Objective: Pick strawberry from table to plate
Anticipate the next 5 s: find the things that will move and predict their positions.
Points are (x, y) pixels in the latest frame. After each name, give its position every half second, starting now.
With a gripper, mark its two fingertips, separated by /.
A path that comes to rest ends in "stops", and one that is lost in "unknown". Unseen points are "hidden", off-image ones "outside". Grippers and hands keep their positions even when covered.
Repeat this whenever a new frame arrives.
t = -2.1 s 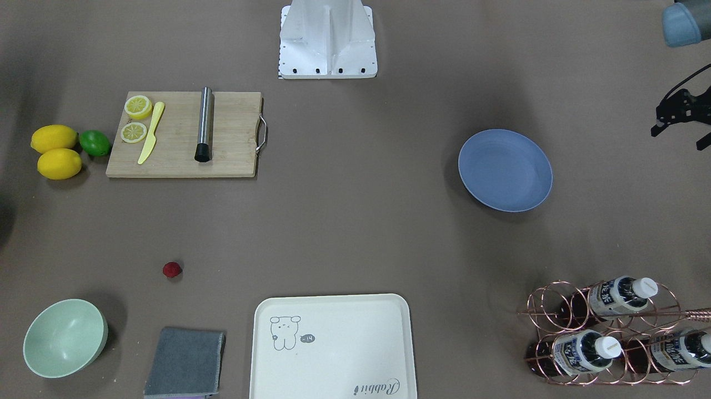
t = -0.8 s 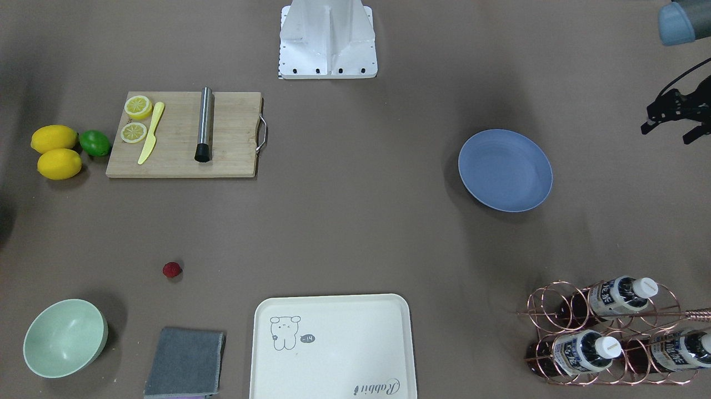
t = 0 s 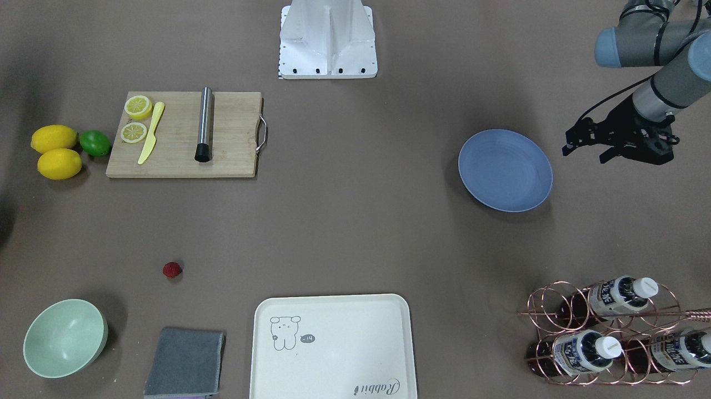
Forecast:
blue plate: (505, 171) (505, 171) (505, 171) (502, 169) (499, 168) (470, 168) (392, 168) (347, 158) (321, 150) stops
robot's left gripper: (598, 161)/(564, 153) (563, 166)/(530, 161) (559, 168)/(530, 163) (558, 171)/(533, 167) (544, 171)/(539, 170) (513, 162)/(511, 162) (437, 157)/(436, 157) (386, 145)/(384, 145) (365, 139)/(363, 139) stops
robot's right gripper: outside outside outside outside outside outside (87, 204)/(39, 209) (145, 246)/(99, 250) (175, 268)/(132, 271) (185, 273)/(147, 276) (180, 274)/(164, 275)

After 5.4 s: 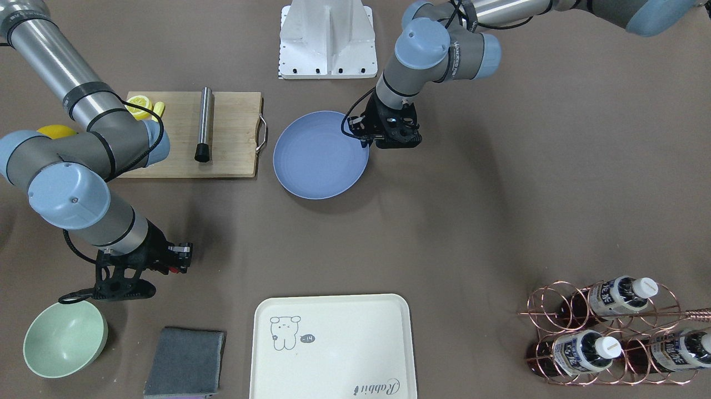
red strawberry: (174, 267) (222, 233) hidden hidden hidden hidden hidden (331, 151) stops
robot's left gripper: (366, 145)/(364, 145) (377, 149)/(368, 149) (402, 155)/(366, 154) (425, 165)/(388, 164) (427, 165)/(391, 164) (434, 162)/(398, 161) (444, 162)/(406, 160) (525, 158)/(482, 152) (653, 153)/(606, 142) outside/(678, 128) outside
robot's right gripper: (184, 270)/(169, 271) (227, 240)/(212, 241) (296, 181)/(282, 182) (327, 157)/(314, 158) (333, 154)/(319, 155) (341, 155)/(306, 158) (266, 184)/(224, 186) (77, 206)/(24, 217) outside outside outside

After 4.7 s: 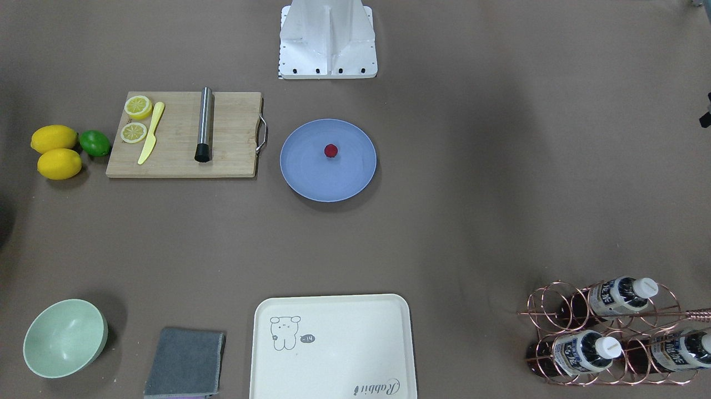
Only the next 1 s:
robot's left gripper: outside/(701, 125) outside outside

